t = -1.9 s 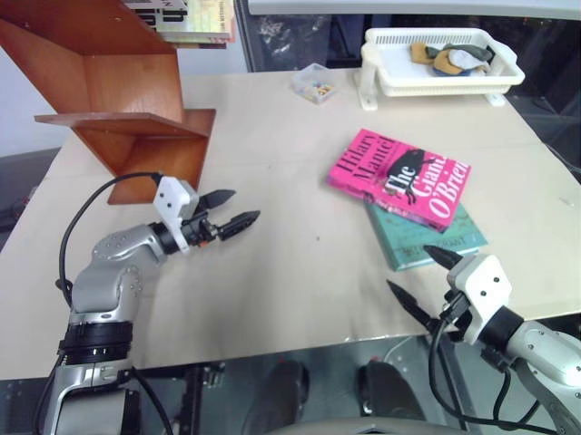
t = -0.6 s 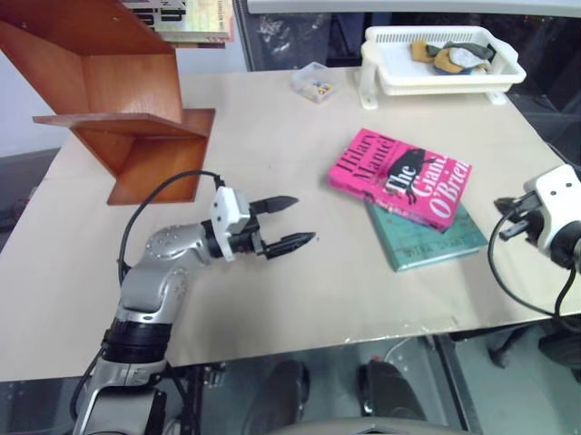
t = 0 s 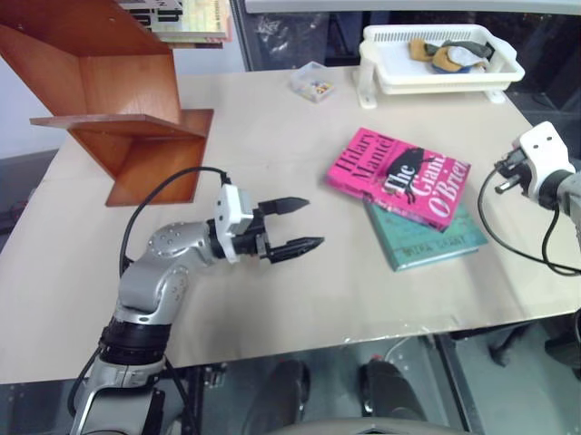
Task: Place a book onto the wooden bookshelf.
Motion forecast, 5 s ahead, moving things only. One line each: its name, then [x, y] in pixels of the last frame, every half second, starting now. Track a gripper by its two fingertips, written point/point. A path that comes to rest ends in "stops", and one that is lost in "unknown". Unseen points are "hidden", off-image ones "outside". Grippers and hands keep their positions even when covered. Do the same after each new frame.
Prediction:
pink book: [400, 178] [391, 175] [375, 178] [375, 179] [379, 180] [379, 180] [381, 181] [386, 182] [389, 183] [388, 179] [384, 160]
left gripper: [310, 201]/[325, 238] [301, 216]/[318, 255] [294, 214]/[314, 252] [298, 207]/[319, 240] [307, 203]/[326, 229] [327, 214]/[344, 217] [349, 217]/[364, 207] [346, 215]/[360, 191] [351, 208]/[361, 183] [361, 202]/[370, 180] [355, 183]/[361, 168]
right gripper: [499, 176]/[495, 165] [460, 169]/[462, 159] [443, 174]/[443, 162] [473, 197]/[495, 173] [427, 260]/[463, 227] [411, 258]/[457, 229] [409, 245]/[458, 219] [406, 237]/[454, 214] [404, 237]/[451, 213] [402, 236]/[449, 212] [400, 234]/[448, 209]

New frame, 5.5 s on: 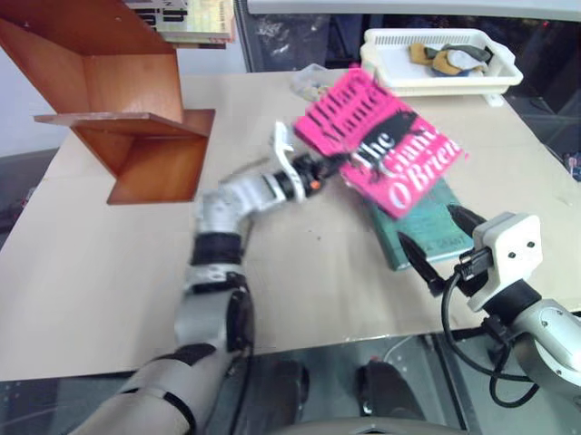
pink book: [380, 141] [328, 54] [220, 63] [173, 79] [145, 92] [126, 100] [111, 101] [101, 102] stops
left gripper: [349, 165]/[352, 156] [278, 52]/[287, 66] [185, 43]/[187, 63] [147, 62]/[147, 81] [124, 80]/[124, 99] [103, 91]/[108, 112] [62, 86]/[90, 123] [82, 111]/[107, 141] [277, 127]/[284, 110] [207, 105]/[202, 82] [215, 103]/[213, 82]
right gripper: [398, 231]/[447, 206] [385, 227]/[429, 197] [369, 214]/[405, 177] [360, 202]/[392, 161] [353, 191]/[384, 147] [349, 184]/[378, 138] [349, 183]/[378, 138] [349, 183]/[379, 139] [372, 185]/[409, 139] [368, 169]/[409, 125] [358, 160]/[399, 111]

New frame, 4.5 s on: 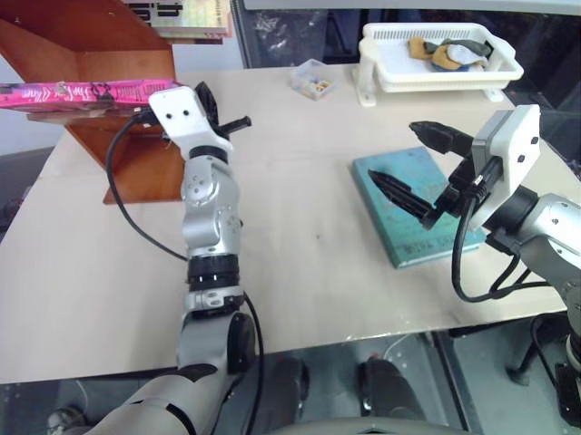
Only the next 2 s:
left gripper: [207, 105]/[202, 82] [215, 103]/[213, 82] [260, 130]/[268, 110] [232, 174]/[247, 173] [204, 219]/[227, 236]
right gripper: [368, 169]/[409, 125] [358, 160]/[399, 111] [346, 156]/[388, 101] [391, 222]/[432, 176] [436, 288]/[476, 251]

